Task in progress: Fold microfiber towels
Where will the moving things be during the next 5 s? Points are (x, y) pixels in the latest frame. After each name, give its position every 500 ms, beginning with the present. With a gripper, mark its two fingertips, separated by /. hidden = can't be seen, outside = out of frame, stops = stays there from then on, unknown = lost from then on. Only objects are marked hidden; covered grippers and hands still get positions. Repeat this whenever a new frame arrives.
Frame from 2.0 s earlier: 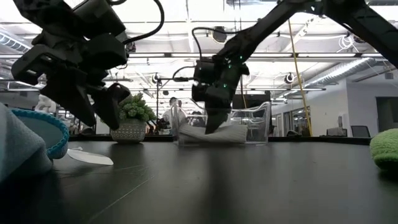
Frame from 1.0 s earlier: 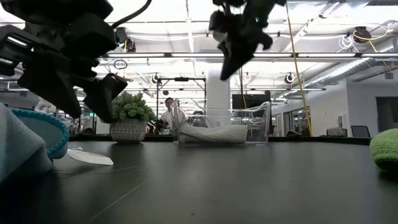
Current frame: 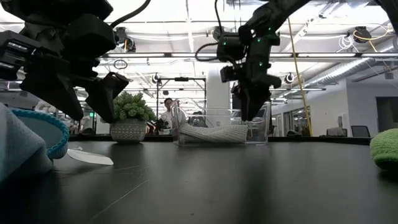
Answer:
clear plastic bin: (221, 124) (214, 124) (209, 124) (205, 124) stops
white waffle towel: (213, 134) (206, 134) (202, 134) (197, 134) stops
light blue microfiber towel: (26, 143) (26, 143) (26, 143) (26, 143) (26, 143) (26, 143) (26, 143) (26, 143) (26, 144) (31, 139) (44, 123)
left gripper: (80, 121)/(111, 123) (81, 121)/(111, 124) (83, 119)/(114, 122) (86, 118)/(116, 121) (97, 84)/(116, 85) (109, 51)/(115, 49) (110, 39)/(112, 36) (102, 39)/(105, 35) (99, 38)/(102, 34) (104, 44)/(106, 40) (102, 49)/(104, 45)
right gripper: (244, 121)/(249, 121) (232, 119)/(235, 118) (221, 112)/(224, 111) (210, 105)/(213, 105) (181, 70)/(180, 83) (152, 34)/(148, 61) (99, 50)/(107, 77) (45, 77)/(72, 99) (28, 98)/(54, 115) (43, 122)/(55, 130) (76, 88)/(81, 91)

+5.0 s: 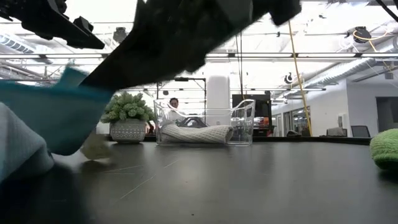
light blue microfiber towel: (44, 123) (57, 90) (151, 128) (153, 116) (155, 105) (162, 111) (168, 117) (170, 119) (169, 119) (168, 117) (172, 109)
left gripper: (102, 49)/(104, 45) outside (88, 77)/(104, 73) (80, 98)/(102, 96) (72, 118)/(99, 118) (72, 127)/(97, 127) (72, 136)/(95, 135) (69, 141)/(92, 139) (70, 141)/(87, 139) (82, 129)/(86, 127) (108, 75)/(112, 74)
right gripper: (76, 88)/(81, 91) (136, 4)/(141, 6) (177, 0)/(182, 0) outside outside outside (234, 9)/(237, 11) (233, 7)/(236, 10) (229, 4)/(233, 7) (228, 4)/(231, 6) (226, 3)/(229, 5)

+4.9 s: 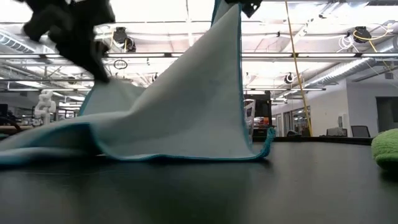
light blue microfiber towel: (169, 111) (185, 102) (184, 84) (182, 74) (178, 81) (172, 85) (175, 74) (178, 63) (177, 72) (171, 94) (170, 98)
left gripper: (104, 83)/(108, 82) (122, 45)/(126, 44) (113, 25)/(117, 23) (103, 9)/(107, 7) (95, 8)/(99, 6) (78, 0)/(81, 0) outside outside outside (37, 28)/(39, 26) (5, 38)/(8, 35)
right gripper: (224, 0)/(227, 1) (233, 16)/(236, 18) (238, 8)/(241, 10) (245, 0)/(249, 1) (253, 6)/(257, 8) (265, 24)/(268, 27) outside outside outside (307, 29)/(310, 32) (335, 40)/(338, 44)

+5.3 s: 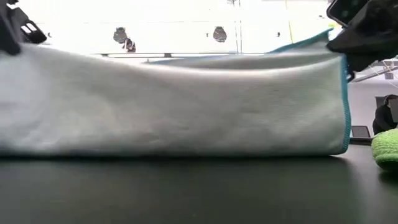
light blue microfiber towel: (168, 107) (161, 120) (155, 132) (150, 143) (152, 144) stops
left gripper: (14, 55)/(19, 51) (35, 77)/(40, 74) (57, 100)/(61, 98) (76, 118)/(81, 116) (88, 117)/(92, 114) (93, 115)/(97, 113) stops
right gripper: (327, 45)/(330, 49) (312, 69)/(314, 71) (296, 93)/(299, 92) (283, 113)/(285, 111) (278, 117)/(281, 118) (266, 125)/(265, 122) (256, 129)/(252, 123) (255, 120)/(252, 112) (252, 122)/(249, 115) (252, 125)/(249, 120) (253, 129)/(251, 125)

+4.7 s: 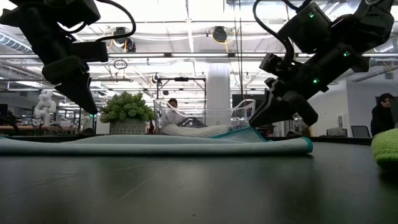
light blue microfiber towel: (154, 144) (155, 146) (155, 146) (155, 146) (155, 146) (155, 146) (155, 146) (155, 146) (165, 146) (181, 145) (188, 145)
left gripper: (94, 114)/(97, 113) (90, 115)/(95, 113) (89, 116)/(94, 113) (86, 125)/(92, 122) (84, 138)/(90, 135) (86, 138)/(93, 135) (88, 138)/(94, 135) stops
right gripper: (251, 126)/(249, 122) (254, 131)/(252, 128) (257, 134)/(255, 131) (261, 120)/(258, 117) (266, 105)/(263, 102) (267, 122)/(264, 119) (263, 135)/(260, 131) (258, 139)/(255, 135) (262, 136)/(260, 133) (273, 131)/(270, 129) (280, 134)/(277, 131)

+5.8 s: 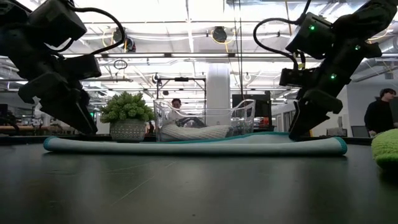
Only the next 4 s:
left gripper: (91, 135)/(97, 131) (91, 135)/(97, 131) (92, 134)/(98, 131) (109, 127)/(112, 124) (109, 141)/(115, 138) (110, 141)/(118, 136) (110, 141)/(118, 136) (106, 143)/(115, 139) (103, 144)/(110, 142)
right gripper: (292, 139)/(289, 136) (285, 108)/(277, 105) (327, 111)/(306, 110) (286, 101)/(284, 96) (322, 132)/(313, 129) (314, 140)/(302, 139) (290, 139)/(303, 141) (274, 137)/(292, 135) (265, 126)/(277, 119)

